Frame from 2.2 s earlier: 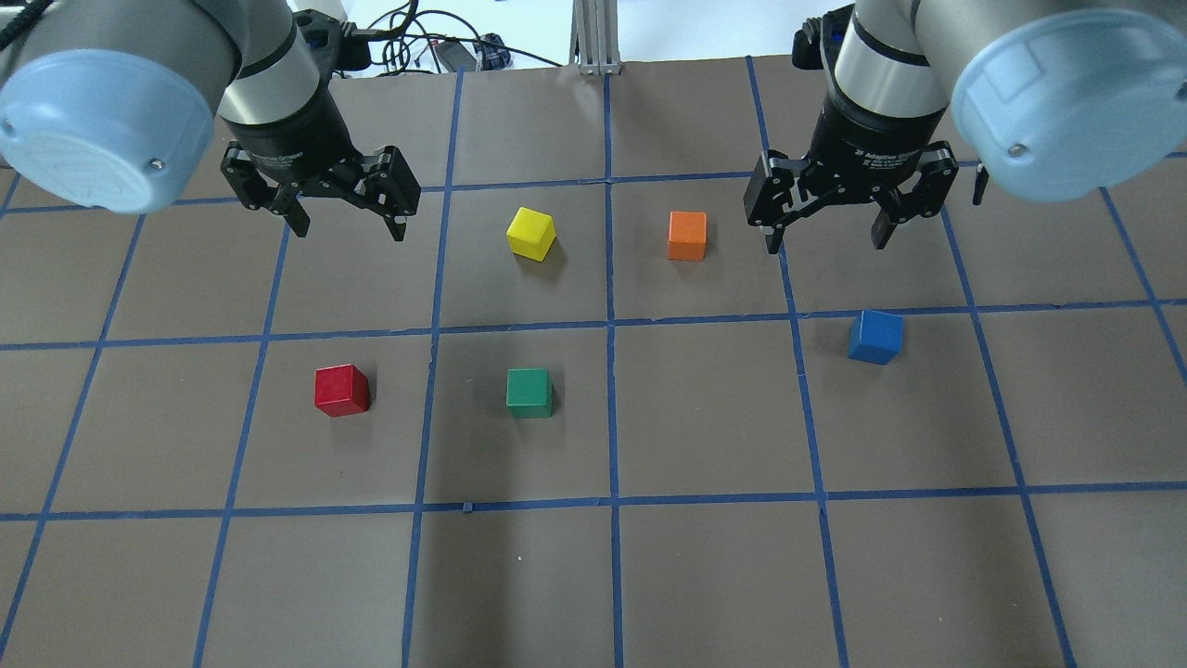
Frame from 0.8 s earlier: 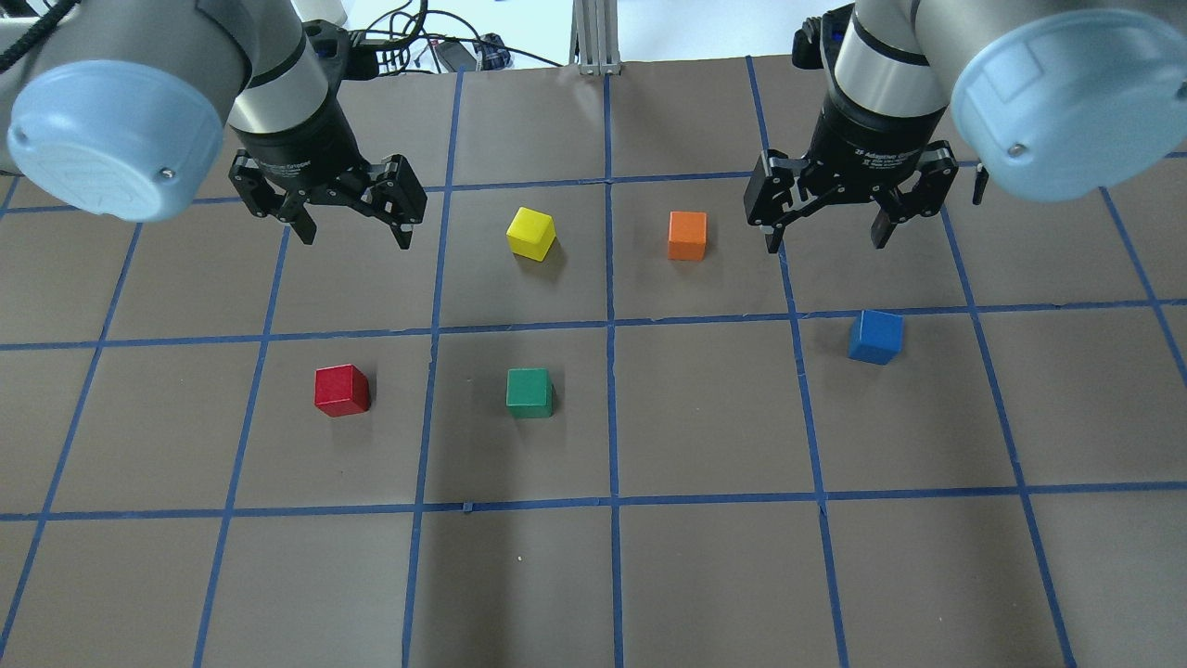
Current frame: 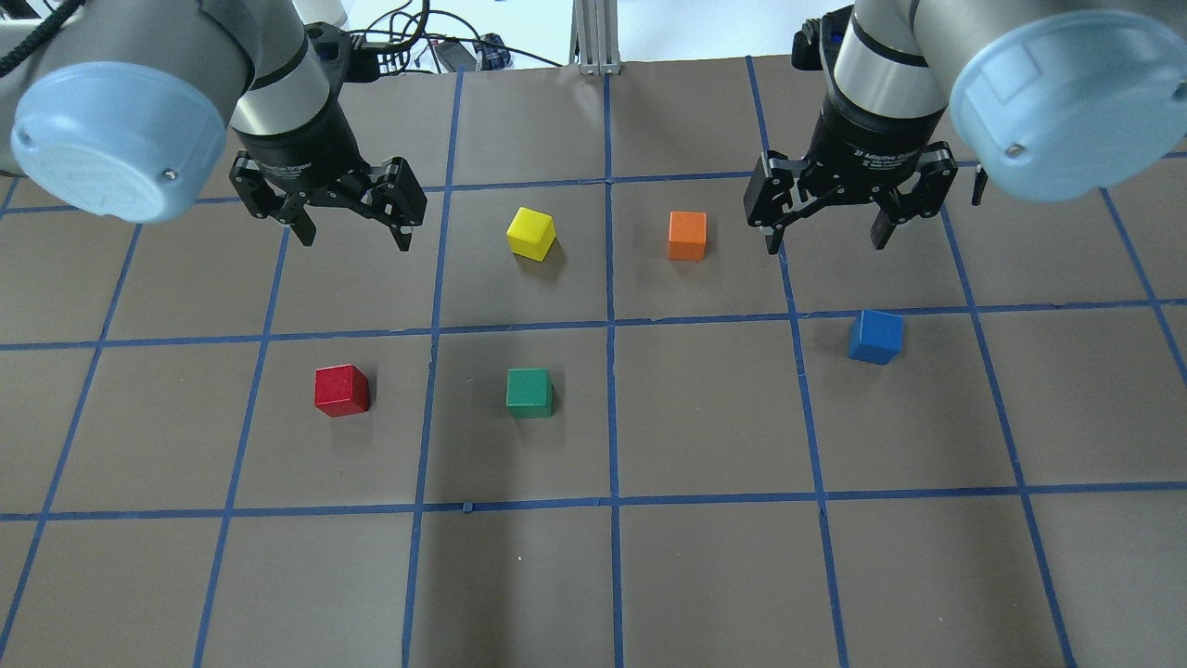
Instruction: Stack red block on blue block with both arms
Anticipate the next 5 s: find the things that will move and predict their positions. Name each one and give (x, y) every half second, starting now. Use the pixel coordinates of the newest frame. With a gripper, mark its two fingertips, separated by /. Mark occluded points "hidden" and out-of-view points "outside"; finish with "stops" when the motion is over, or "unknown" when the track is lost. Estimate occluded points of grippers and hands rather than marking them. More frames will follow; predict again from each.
robot's left gripper: (317, 240)/(404, 244) (317, 240)/(404, 244) (317, 240)/(404, 245) (317, 243)/(404, 248) (307, 258)/(393, 260) (254, 291)/(335, 283) (268, 325)/(343, 317) (283, 346)/(355, 340) (296, 361)/(365, 357) (305, 372)/(372, 370) (312, 381)/(377, 379)
robot's right gripper: (775, 246)/(871, 242) (777, 247)/(872, 242) (777, 247)/(873, 242) (776, 246)/(872, 242) (774, 250)/(870, 246) (775, 252)/(870, 248) (777, 255)/(872, 251) (775, 261)/(869, 257) (774, 266)/(868, 263) (774, 269)/(867, 266) (773, 277)/(866, 273)

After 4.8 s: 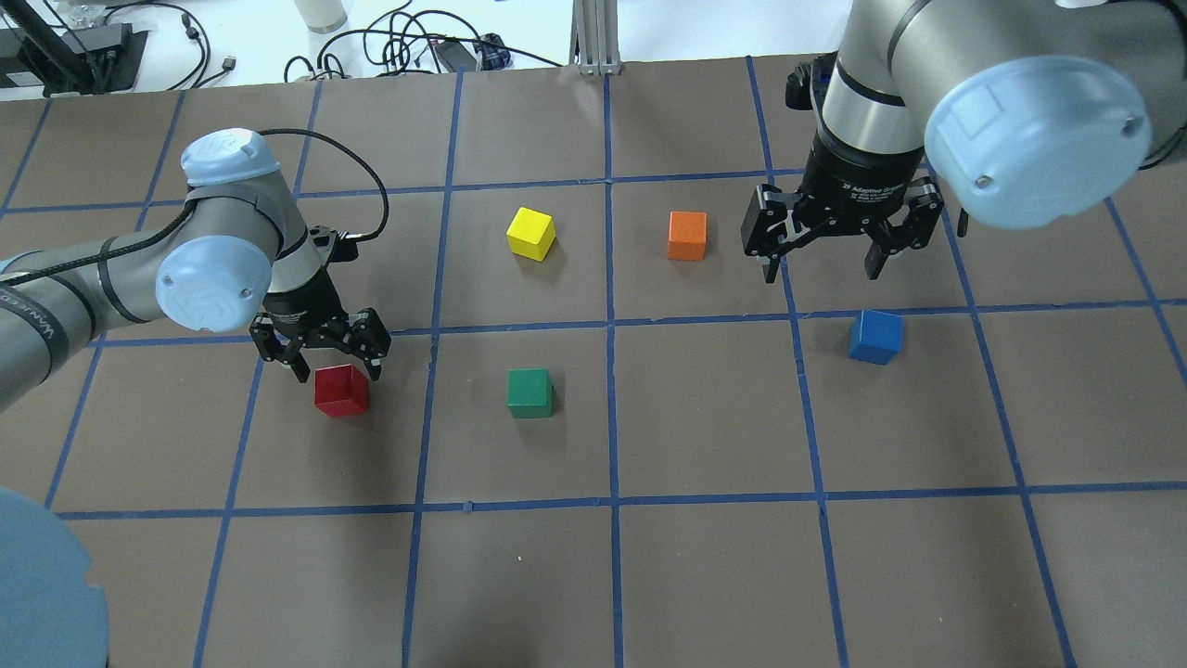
red block: (341, 390) (341, 390) (318, 375) (323, 314) (405, 296) (487, 282) (545, 311) (590, 334) (605, 347) (612, 357) (614, 360)
robot's left gripper: (309, 377)/(375, 375) (316, 386)/(371, 385) (297, 375)/(337, 377) (303, 311)/(344, 315) (380, 268)/(423, 267) (470, 282)/(512, 278) (534, 310)/(576, 307) (574, 335)/(614, 333) (586, 348)/(625, 347) (590, 358)/(631, 358) (570, 333)/(638, 331)
robot's right gripper: (773, 275)/(866, 272) (773, 278)/(866, 274) (773, 277)/(866, 274) (776, 274)/(869, 270) (790, 271)/(882, 266) (801, 268)/(893, 265) stops

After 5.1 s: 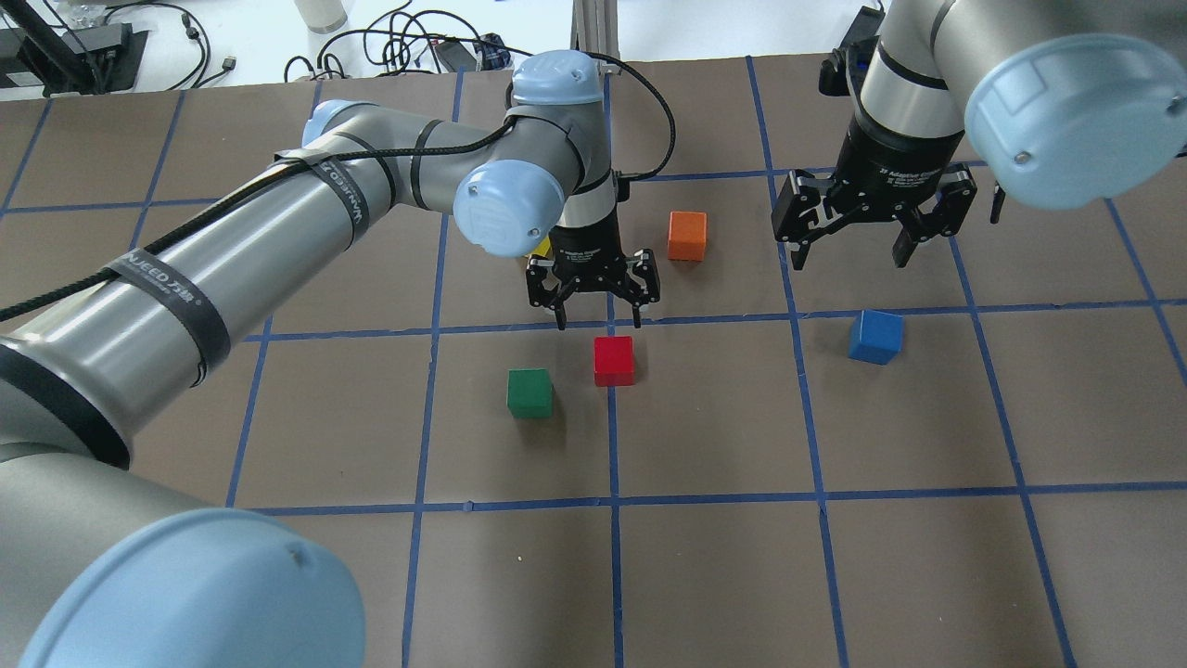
robot's left gripper: (565, 326)/(634, 324) (483, 265)/(557, 262) (367, 212)/(447, 208) (295, 205)/(381, 206) (285, 208)/(371, 209) stops
robot's right gripper: (801, 262)/(893, 260) (795, 256)/(888, 256) (781, 251)/(871, 253) (726, 244)/(808, 251) (657, 272)/(731, 278) (621, 300)/(691, 303) (601, 319)/(670, 318) (585, 333)/(651, 330) (583, 340)/(649, 337) (591, 352)/(649, 349) (602, 356)/(641, 354)

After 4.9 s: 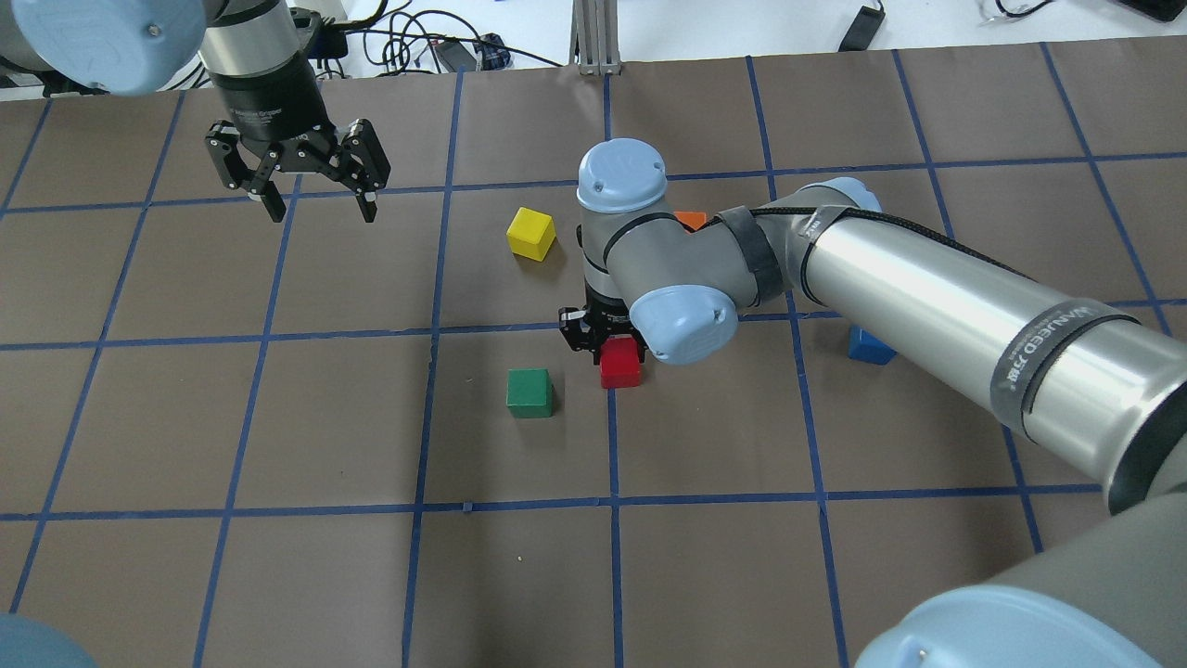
red block: (619, 362) (637, 324) (717, 273) (824, 251) (868, 268) (887, 283) (888, 293) (886, 307) stops
robot's left gripper: (285, 218)/(369, 218) (287, 217)/(370, 217) (289, 221)/(373, 221) (297, 231)/(379, 230) stops
robot's right gripper: (602, 358)/(641, 356) (611, 322)/(651, 320) (698, 265)/(741, 266) (802, 243)/(847, 245) (848, 258)/(893, 261) (866, 272)/(910, 277) (868, 281)/(911, 287) (865, 295)/(908, 302) stops

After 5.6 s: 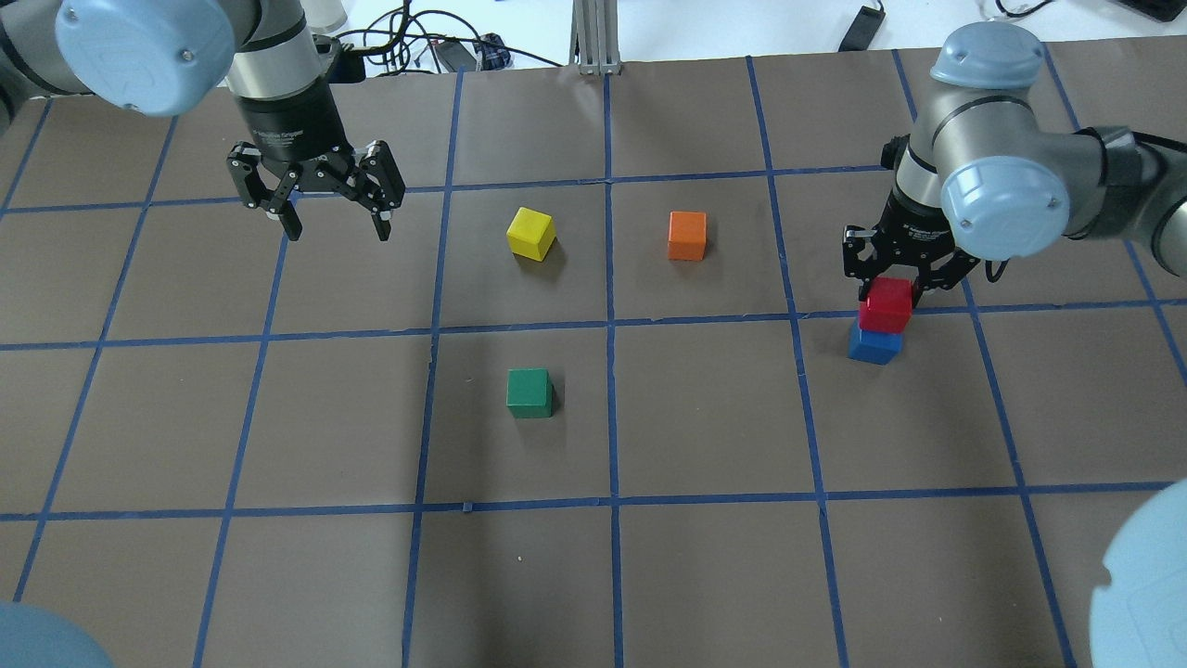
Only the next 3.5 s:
robot's left gripper: (302, 237)/(383, 236) (302, 236)/(383, 236) (301, 236)/(383, 236) (294, 225)/(378, 224) (287, 211)/(379, 203) (329, 223)/(423, 216) (342, 235)/(433, 233) (338, 233)/(428, 231)
robot's right gripper: (866, 294)/(909, 300) (853, 288)/(926, 298) (863, 271)/(942, 281) (880, 202)/(971, 210) (835, 186)/(933, 191) (811, 198)/(909, 205) (815, 212)/(916, 218) (797, 234)/(897, 243)

